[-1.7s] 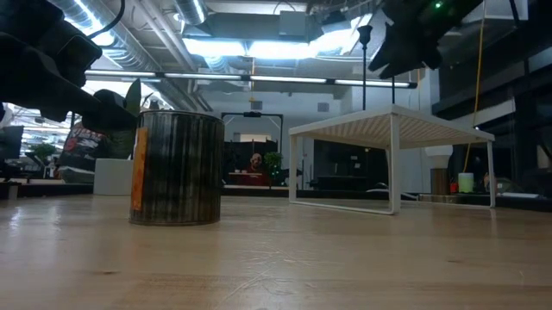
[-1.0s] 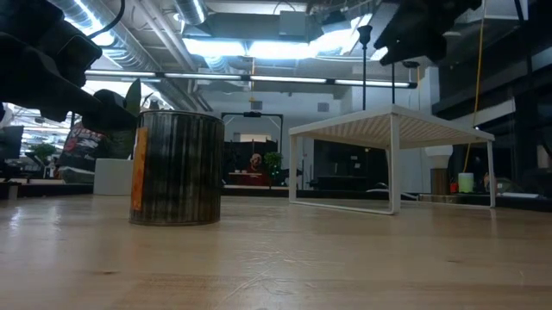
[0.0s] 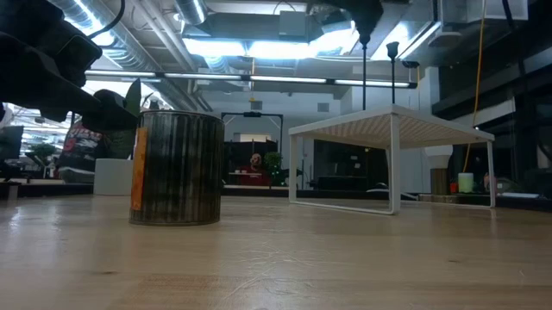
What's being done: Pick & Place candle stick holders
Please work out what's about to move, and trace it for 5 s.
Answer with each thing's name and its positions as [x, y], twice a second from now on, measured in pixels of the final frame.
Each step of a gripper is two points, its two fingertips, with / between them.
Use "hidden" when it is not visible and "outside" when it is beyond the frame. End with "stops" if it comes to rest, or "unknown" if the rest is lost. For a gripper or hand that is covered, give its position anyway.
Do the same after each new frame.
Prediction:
robot's left gripper: [140, 124]/[99, 110] [140, 124]/[99, 110] [140, 124]/[99, 110] [140, 124]/[99, 110] [140, 124]/[99, 109] [150, 90]/[113, 63] [151, 45]/[107, 4] [124, 19]/outside outside [154, 70]/[123, 31] [155, 74]/[130, 28]
robot's right gripper: outside outside outside outside outside outside outside outside outside [216, 1]/[215, 4] [216, 2]/[215, 5]

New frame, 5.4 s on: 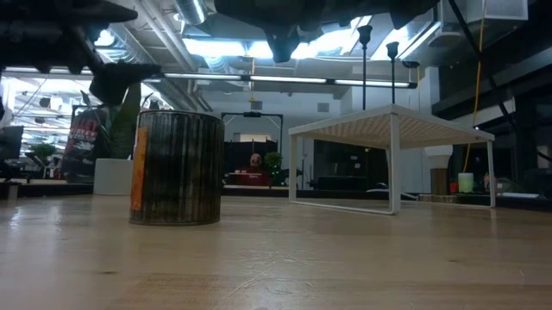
robot's left gripper: [157, 66]/[133, 21] outside outside outside outside outside outside outside outside outside outside
robot's right gripper: [216, 3]/[216, 6] [218, 10]/[218, 13] [221, 18]/[221, 21] stops

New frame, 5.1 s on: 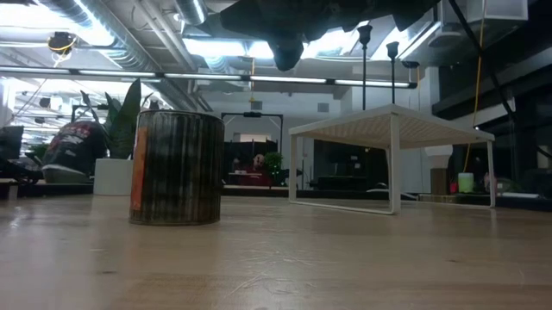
tall black candlestick holder: hidden hidden hidden hidden hidden hidden hidden hidden hidden [31, 24] [130, 35]
ribbed metal can: hidden hidden hidden hidden hidden hidden hidden hidden [0, 145] [2, 132] [3, 129]
robot's right gripper: [222, 19]/[221, 22] [222, 19]/[221, 21] [222, 19]/[221, 21] [222, 19]/[221, 21] [222, 19]/[221, 22] [222, 19]/[221, 22] [222, 19]/[221, 22] [222, 19]/[221, 22] [222, 19]/[221, 22] [217, 15]/[217, 19] outside/[212, 11]

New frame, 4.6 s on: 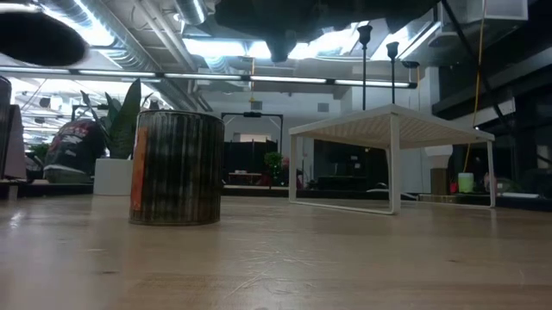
tall black candlestick holder: [31, 24] [155, 38] [239, 40] [236, 43] [237, 46] [240, 49] [242, 53] [261, 56] [290, 58] [314, 60] [315, 60]
robot's left gripper: outside outside outside outside outside [225, 5]/outside outside [180, 7]/[185, 4] [173, 14]/[177, 13] [180, 21]/[184, 20] [181, 20]/[185, 20]
robot's right gripper: [216, 11]/[215, 19] outside/[212, 7] outside/[214, 16] [214, 15]/[215, 21] [218, 32]/[218, 33] [225, 42]/[225, 43] [229, 51]/[230, 52] [233, 42]/[233, 43] [283, 31]/[283, 31] [305, 70]/[306, 71] [306, 81]/[306, 82]

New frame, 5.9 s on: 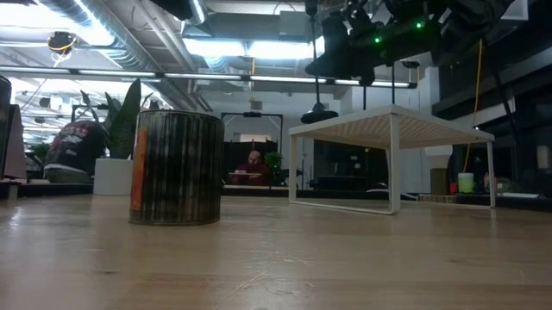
tall black candlestick holder: [317, 62] [321, 63] [326, 63] stops
robot's right gripper: [307, 72]/[308, 72] [315, 81]/[316, 81] [314, 84]/[318, 86] [312, 92]/[324, 96] [328, 66]/[337, 80] [357, 44]/[357, 61] [380, 44]/[375, 58] [405, 50]/[405, 51] [449, 94]/[449, 95] [437, 148]/[437, 148] [459, 134]/[459, 134]

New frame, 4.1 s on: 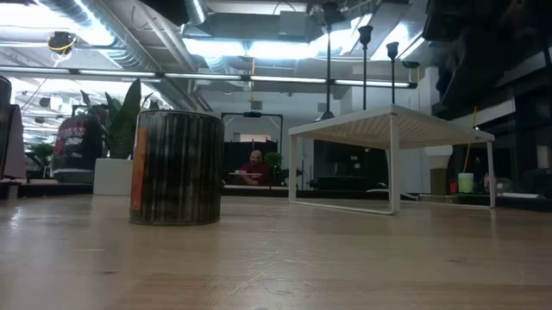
tall black candlestick holder: [329, 64] [329, 64] [329, 64] [329, 64] [329, 64] [328, 64] [324, 66] [311, 71] [303, 77] [298, 80] [297, 81]
medium black candlestick holder: [365, 74] [365, 74] [365, 74] [365, 74] [365, 74] [364, 74] [362, 75] [354, 78] [348, 82] [344, 84] [343, 84]
short black candlestick holder: [393, 84] [393, 84] [393, 84] [393, 84] [393, 84] [393, 84] [392, 84] [389, 85] [386, 87] stops
white metal shelf riser: [392, 157] [392, 157] [392, 157] [392, 157] [392, 157] [391, 157] [388, 157] [378, 158] [369, 160] [364, 161] [362, 161]
robot's left gripper: [177, 27]/[181, 25] [178, 26]/[182, 24] [178, 26]/[182, 24] [178, 26]/[182, 24] [181, 33]/[185, 33] [184, 39]/[188, 39] stops
robot's right gripper: [446, 106]/[446, 106] [438, 149]/[438, 149] [459, 132]/[459, 132] [436, 155]/[437, 155] [417, 176]/[417, 176] [403, 173]/[403, 173] [372, 165]/[372, 165] [344, 158]/[345, 158] [326, 153]/[326, 153] [318, 152]/[318, 152] [315, 155]/[315, 155]

